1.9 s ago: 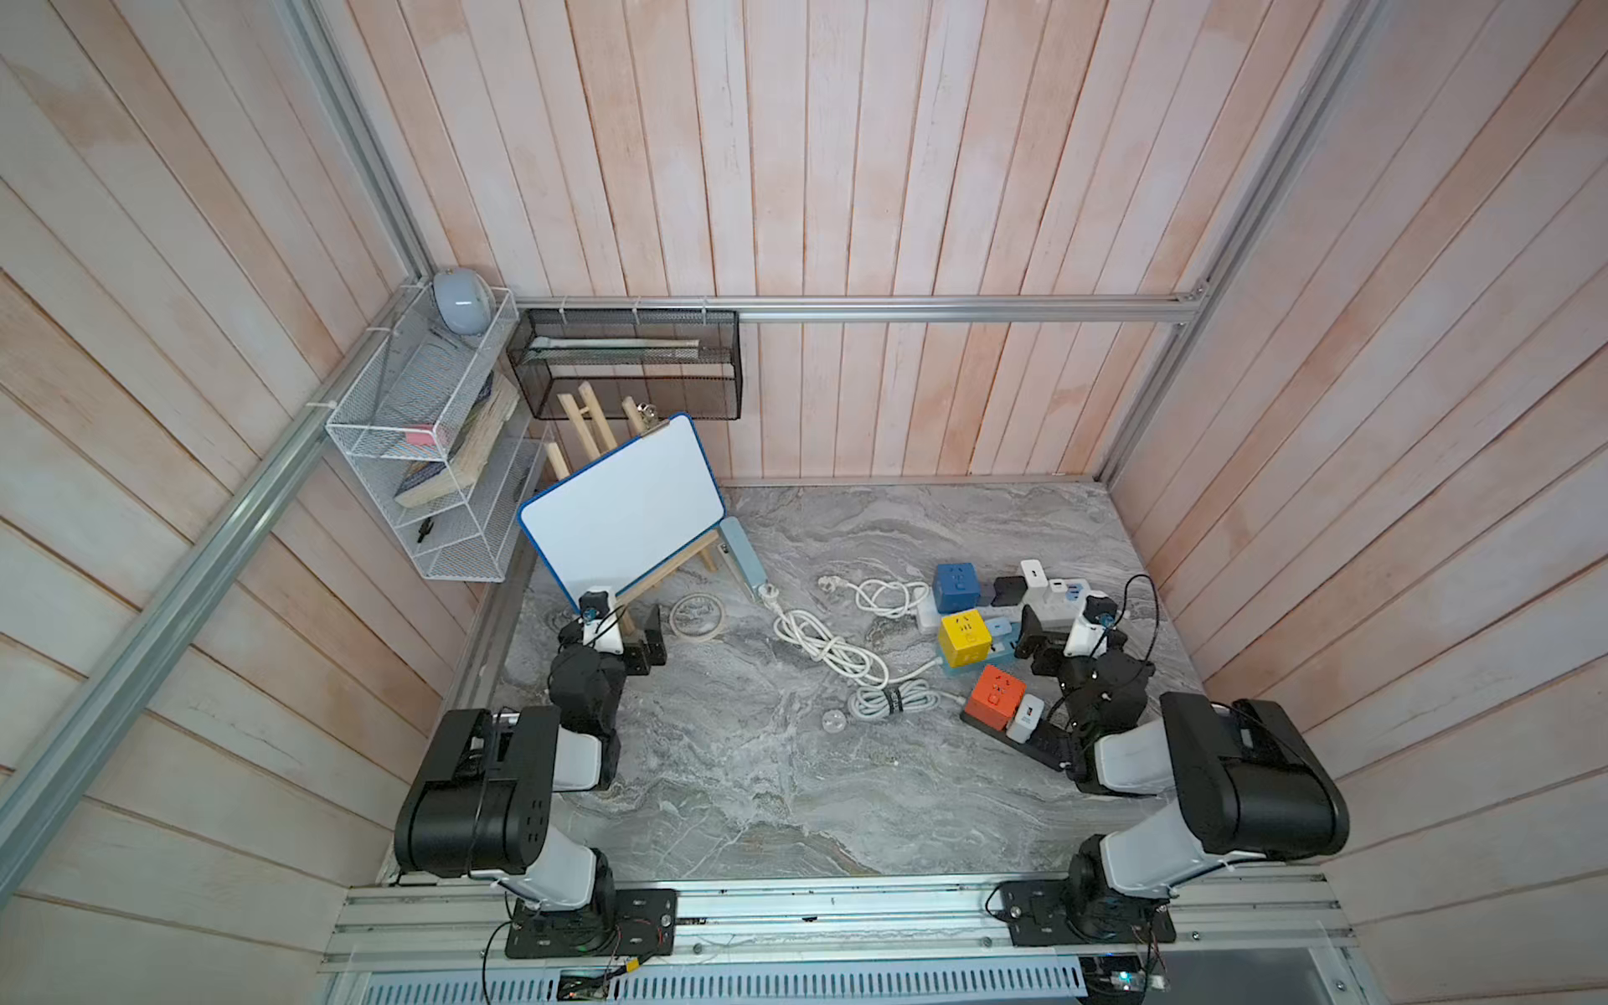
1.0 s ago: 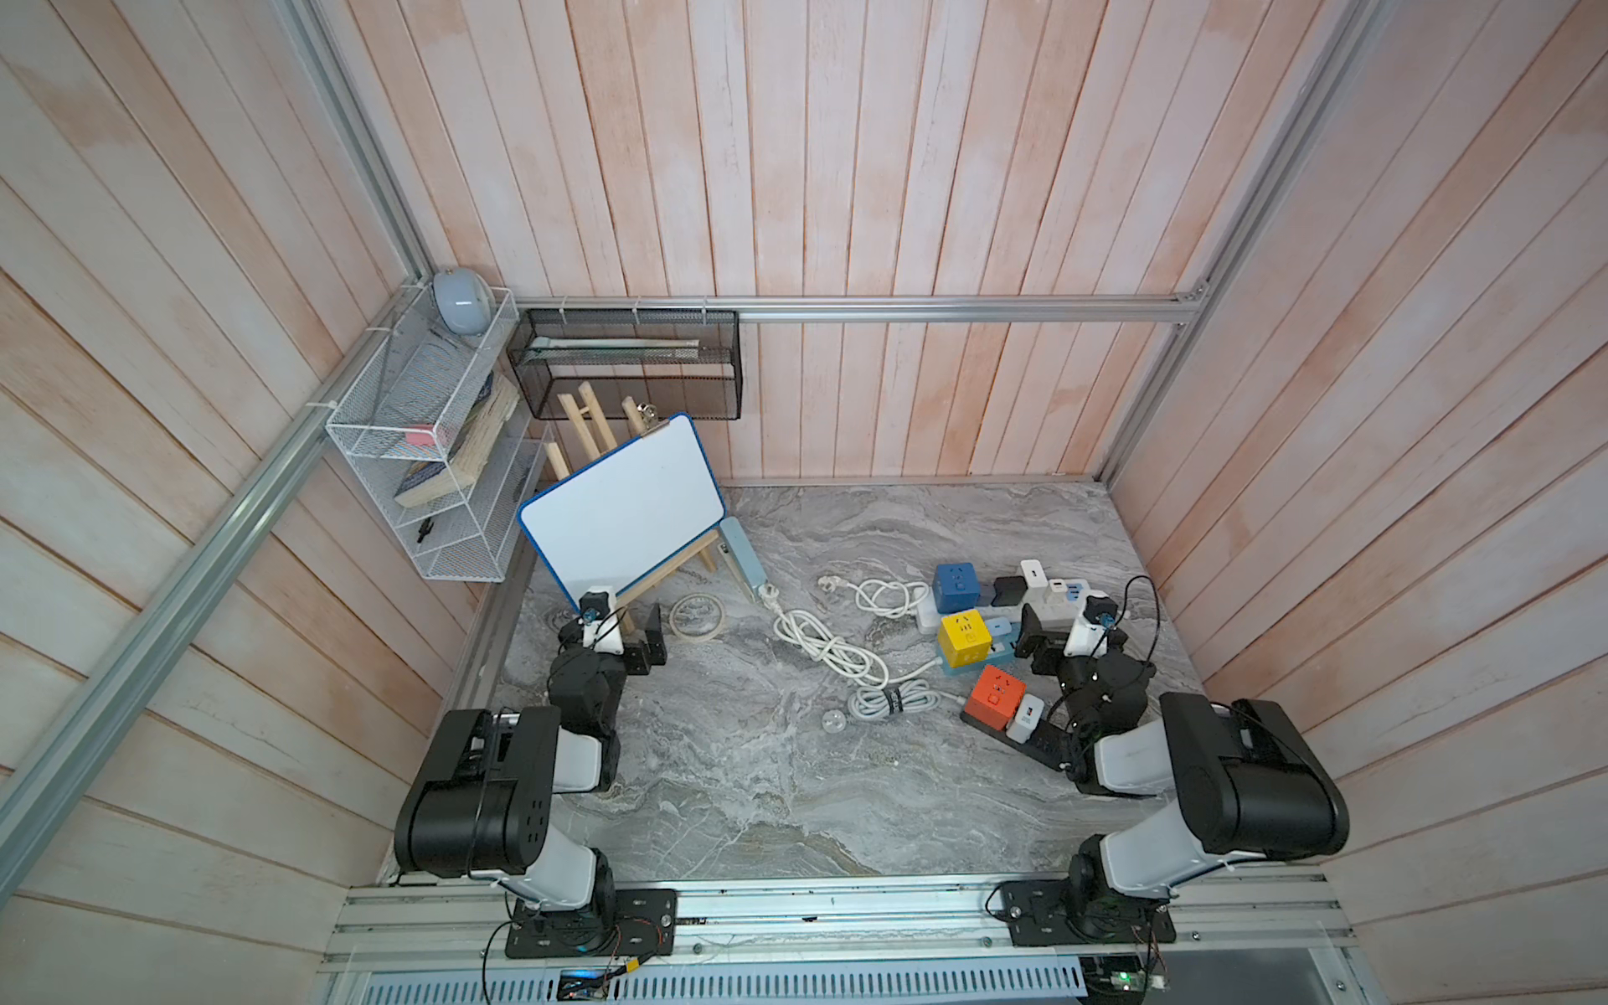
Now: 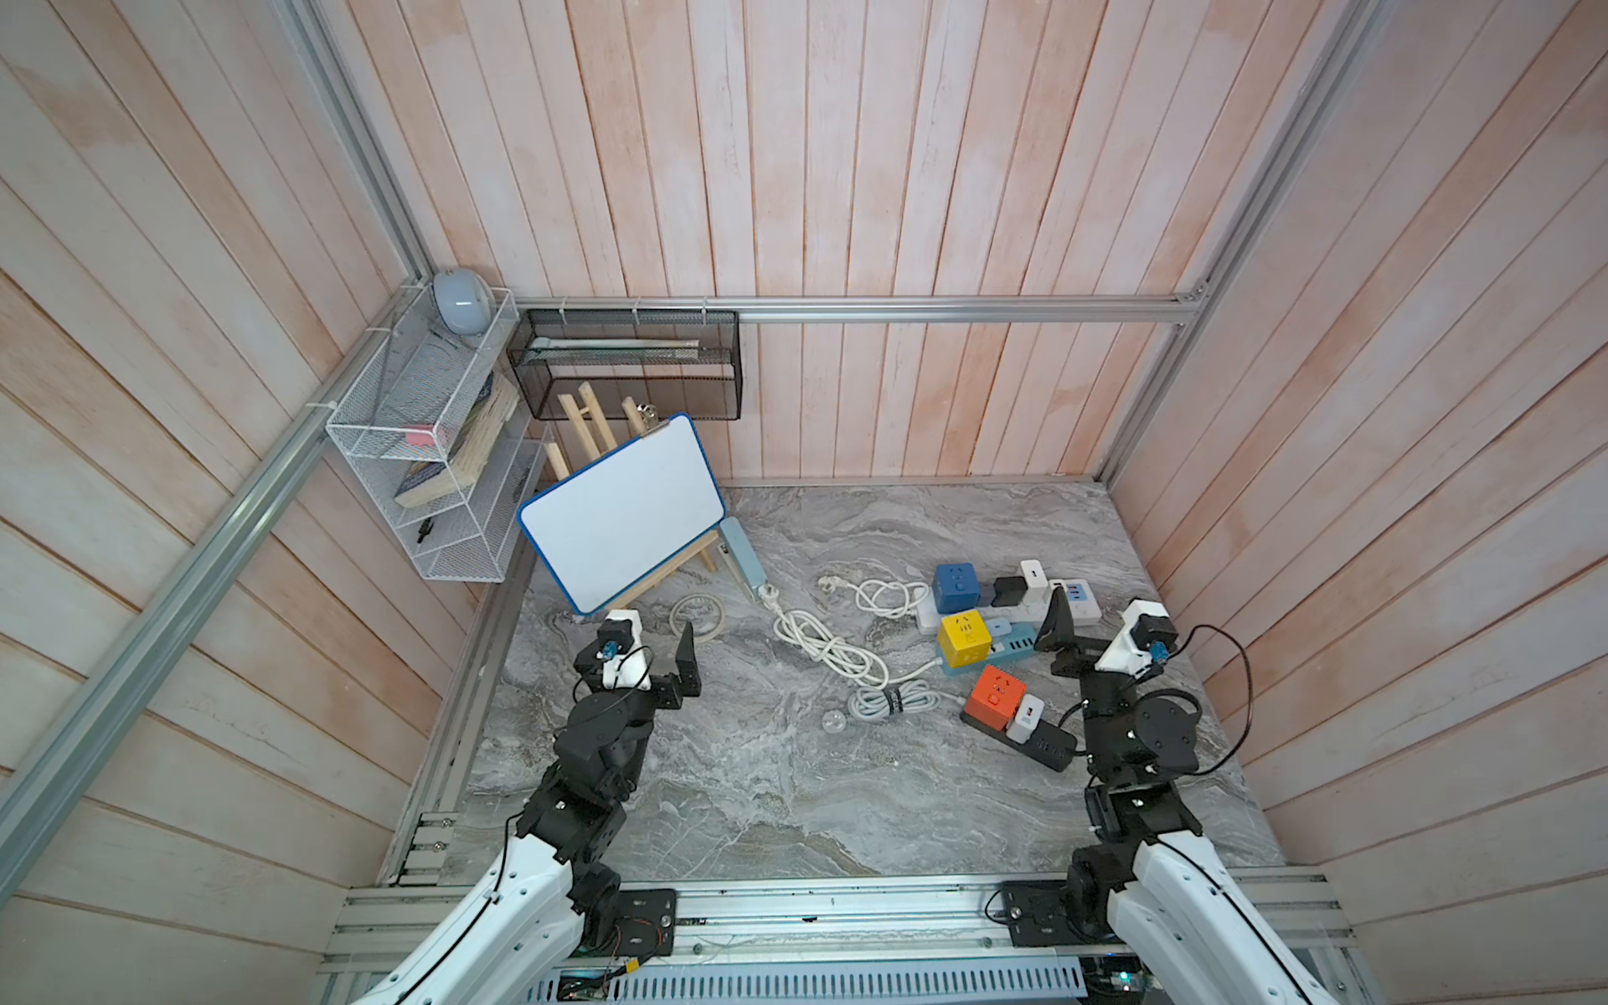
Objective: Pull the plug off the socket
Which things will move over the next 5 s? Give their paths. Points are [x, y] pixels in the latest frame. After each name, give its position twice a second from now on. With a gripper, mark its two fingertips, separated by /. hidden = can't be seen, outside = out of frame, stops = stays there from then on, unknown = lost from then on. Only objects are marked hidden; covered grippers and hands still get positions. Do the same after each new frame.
black power strip: [1020, 734] [1020, 734] [1020, 734] [1020, 734] [1020, 734] [1020, 734] [1020, 733] [1019, 731] [995, 731] [952, 722] [935, 719]
orange cube adapter: [995, 696] [995, 696] [995, 696] [995, 696] [995, 696] [995, 696] [995, 696] [993, 696] [967, 703] [922, 702] [905, 703]
small white plug: [1025, 719] [1025, 719] [1025, 719] [1025, 719] [1025, 719] [1025, 719] [1025, 718] [1024, 716] [1002, 716] [957, 708] [940, 706]
robot's left gripper: [618, 624]/[688, 626] [653, 554]/[725, 545] [751, 576]/[811, 566] [858, 649]/[899, 664] [889, 675]/[923, 702] [876, 664]/[912, 694] [873, 661]/[909, 693] [871, 659]/[908, 691] [865, 658]/[903, 689] [845, 650]/[885, 684] [838, 686]/[865, 735]
robot's right gripper: [1060, 587]/[1132, 597] [1067, 524]/[1129, 543] [1043, 565]/[1092, 589] [1074, 637]/[1113, 673] [1070, 688]/[1086, 741] [1060, 702]/[1049, 760] [1053, 710]/[1040, 759] [1039, 720]/[1032, 754] [1012, 714]/[1009, 746] [965, 704]/[965, 736] [949, 702]/[952, 734]

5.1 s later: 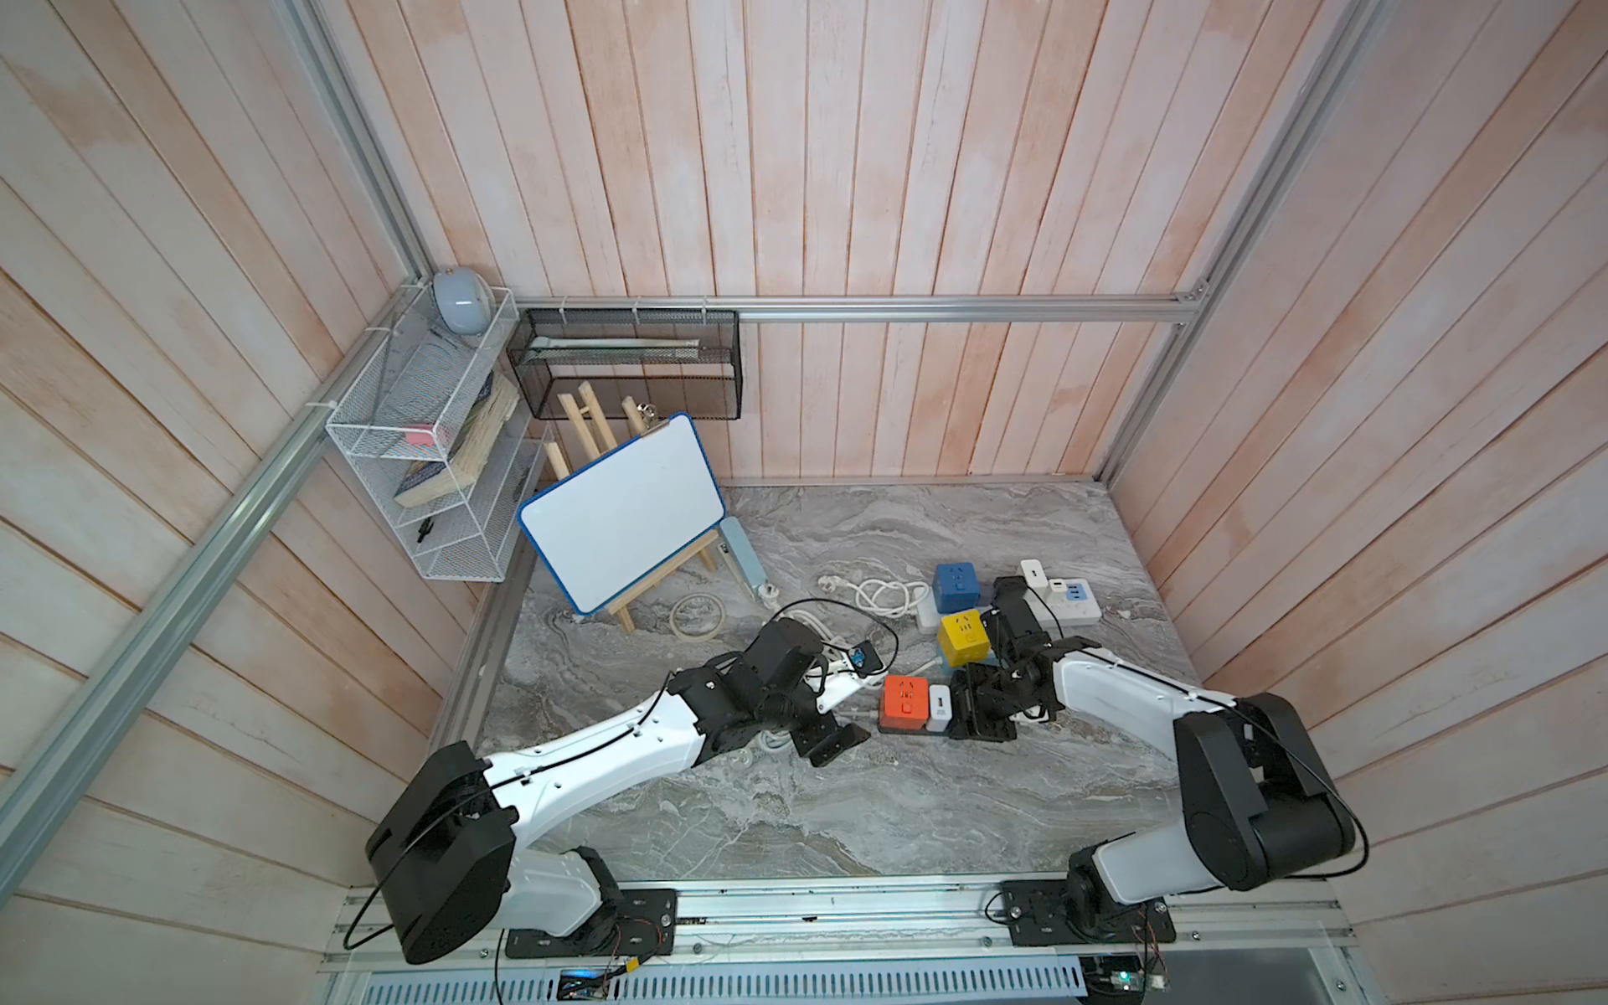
orange cube adapter: [904, 703] [913, 717] stops
robot's left gripper: [841, 686]/[866, 737] [860, 685]/[875, 743] [883, 700]/[890, 762] [908, 695]/[915, 755] [917, 695]/[925, 753] [925, 702]/[935, 759] stops

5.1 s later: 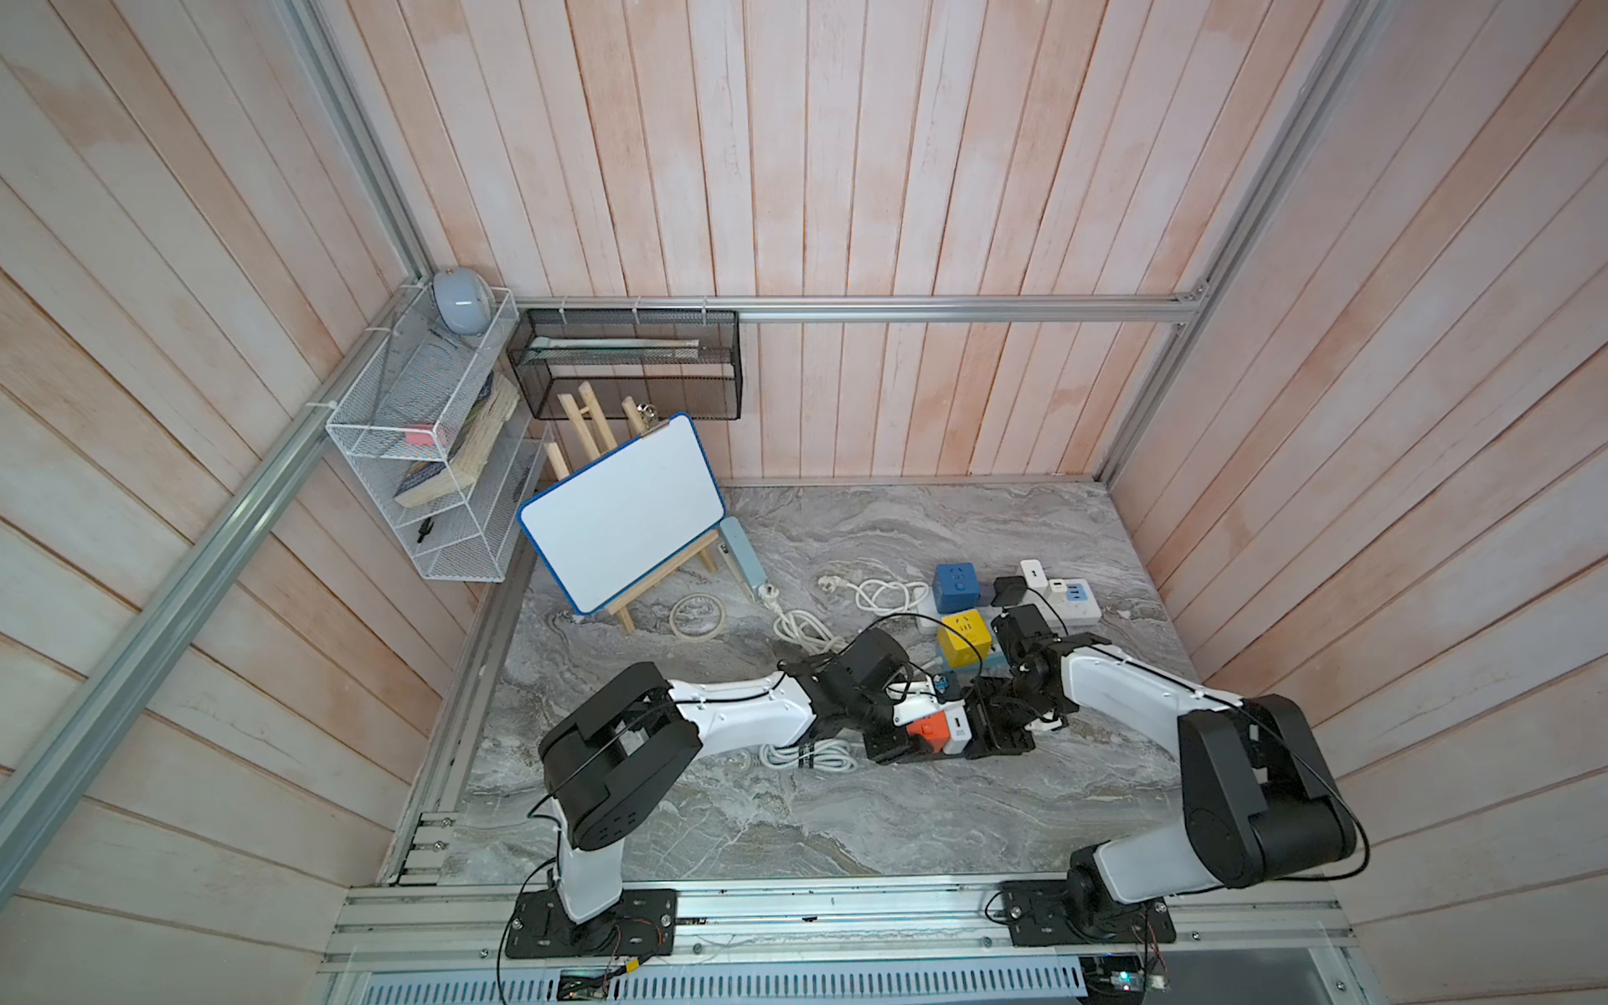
robot's left gripper: [919, 709]/[929, 750] [915, 709]/[926, 750] [912, 707]/[924, 748] [906, 706]/[920, 747] [903, 708]/[915, 750] [902, 708]/[915, 749] [901, 707]/[916, 747] [903, 707]/[917, 749] [903, 703]/[916, 745] [907, 700]/[919, 743] [941, 691]/[957, 731]

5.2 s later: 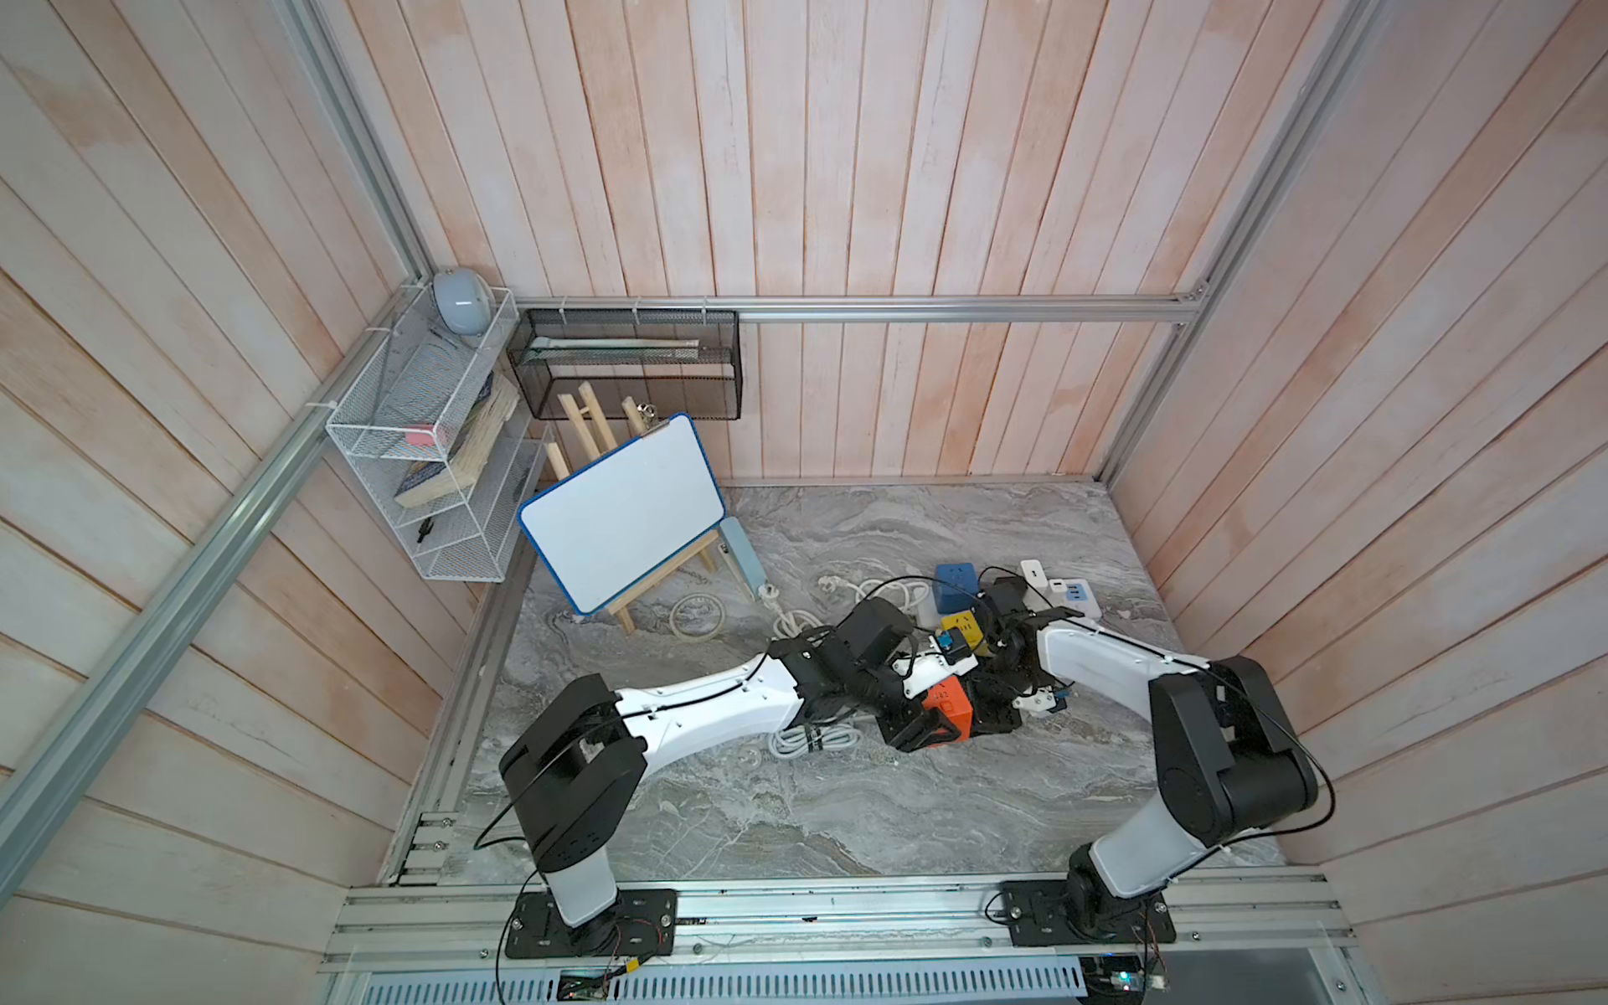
orange cube adapter: [945, 711] [903, 724] [836, 738] [763, 746] [734, 722] [706, 698] [691, 680] [700, 675] stops
robot's left gripper: [936, 697]/[954, 735] [892, 715]/[919, 737] [839, 745]/[874, 757] [729, 747]/[770, 746] [664, 719]/[705, 713] [671, 695]/[710, 690] [674, 695]/[721, 690] [675, 687]/[730, 680] [705, 655]/[763, 652] [786, 655]/[840, 669] [846, 655]/[889, 694]

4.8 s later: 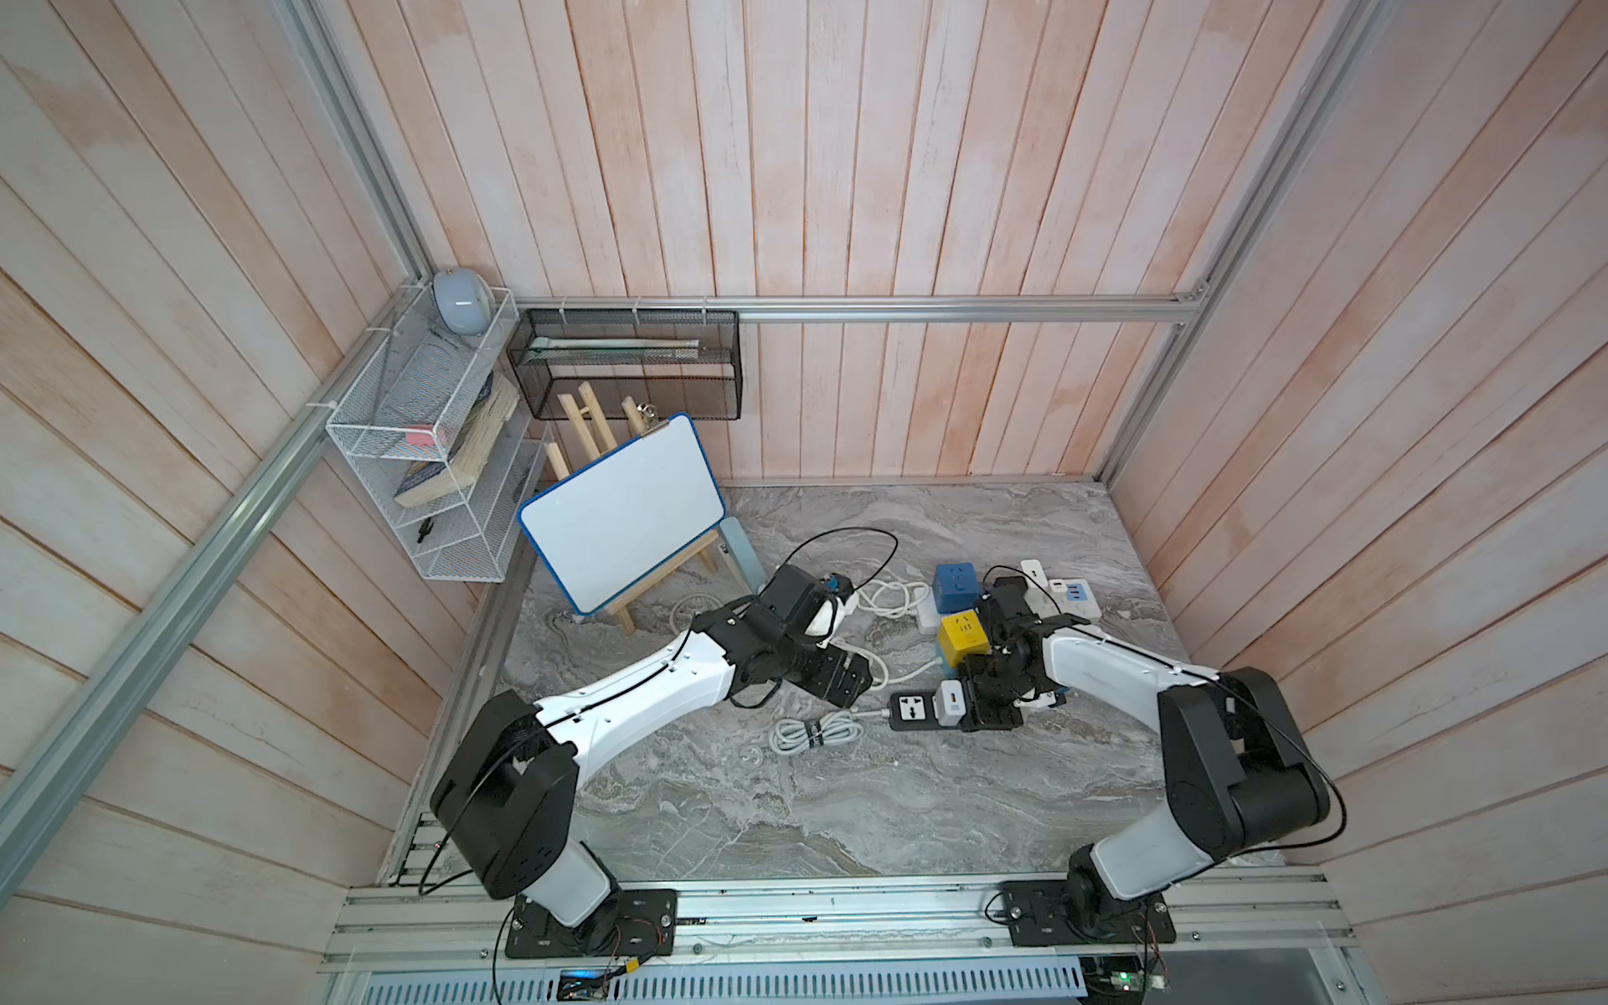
small white plug: [950, 703] [960, 706] [960, 711] [960, 711] [960, 711] [960, 709] [960, 709] [960, 709] [965, 698] [950, 681] [851, 700]
robot's left gripper: [816, 657]/[869, 684] [886, 660]/[915, 716] [922, 676]/[941, 738] [947, 689]/[963, 750] [958, 691]/[974, 746] [960, 696]/[972, 733] [959, 701]/[971, 734] [959, 701]/[970, 733] [973, 686]/[984, 719] [946, 665]/[965, 697] [818, 668]/[848, 680]

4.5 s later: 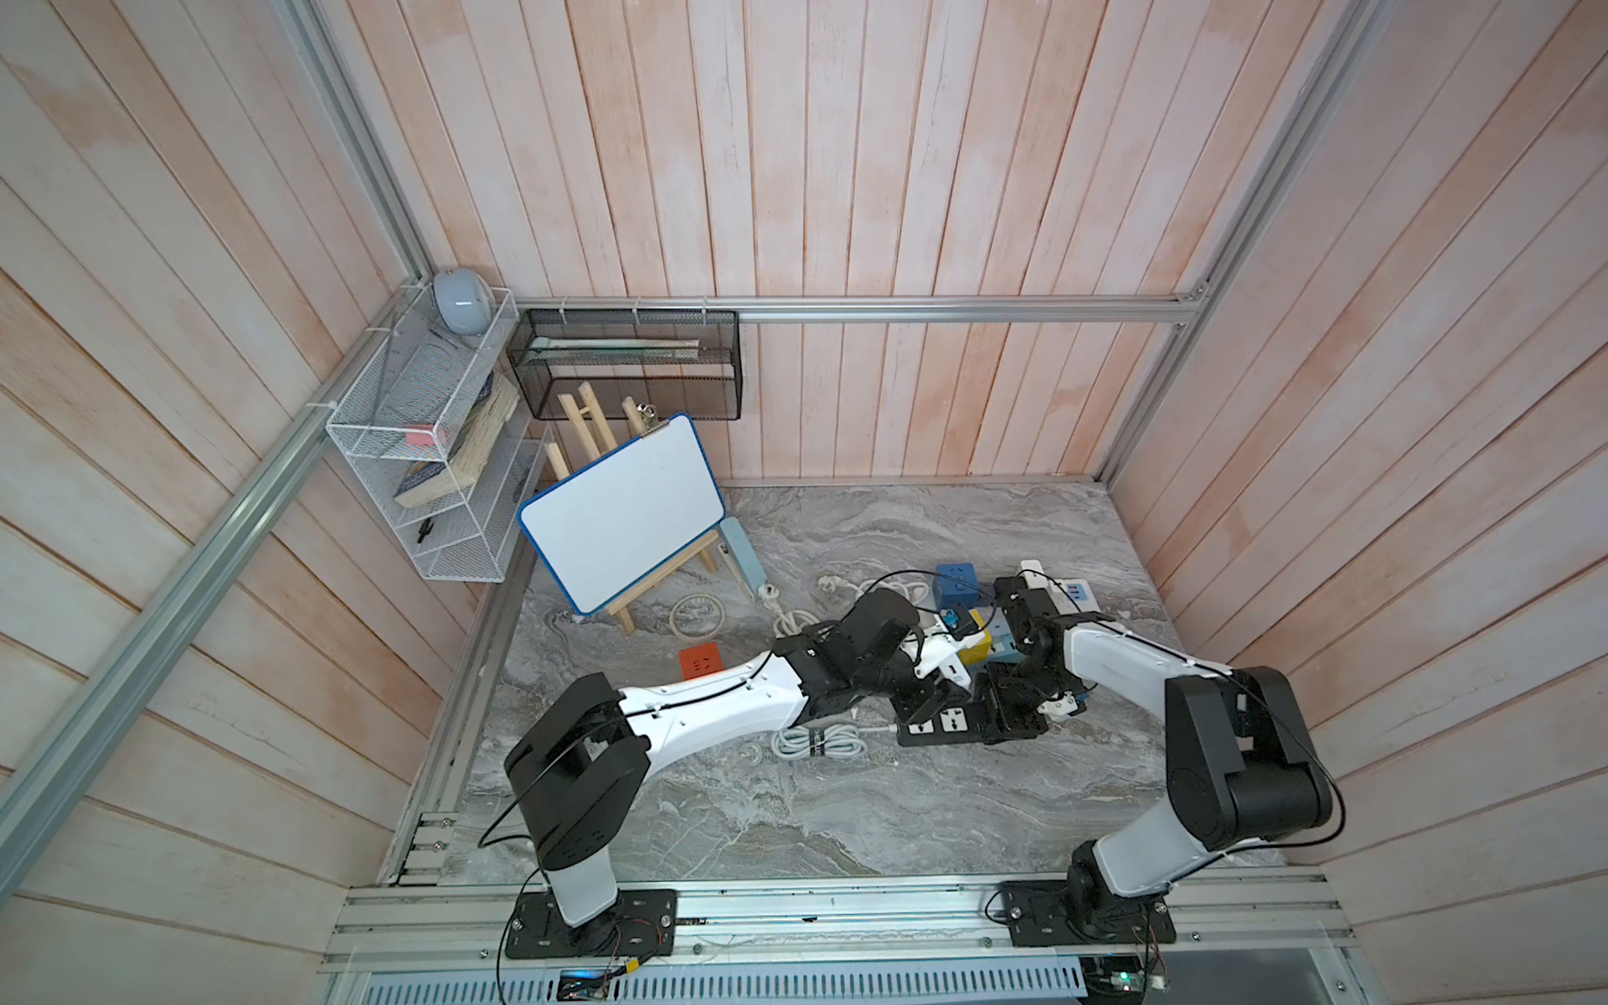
black power strip: [952, 721] [952, 721] [952, 721] [952, 721] [952, 721] [952, 721] [952, 721] [960, 723] [995, 730] [1010, 736] [1010, 736]
small white plug: [950, 681] [851, 700] [753, 720] [683, 726] [656, 714] stops
robot's left gripper: [946, 665]/[965, 697] [818, 668]/[848, 680] [709, 718]/[744, 715] [657, 736]/[691, 726] [639, 722]/[671, 710] [641, 715]/[681, 703] [639, 708]/[680, 696] [657, 650]/[704, 641] [751, 621]/[796, 622] [782, 619]/[825, 615] [807, 616]/[848, 613]
robot's right gripper: [978, 709]/[987, 739] [977, 707]/[985, 738] [977, 707]/[985, 737] [976, 706]/[985, 737] [976, 706]/[985, 737] [976, 706]/[985, 737] [976, 706]/[985, 737] [982, 705]/[992, 735] [1025, 717]/[1034, 749] [1037, 717]/[1051, 754] [1047, 674]/[1065, 724]

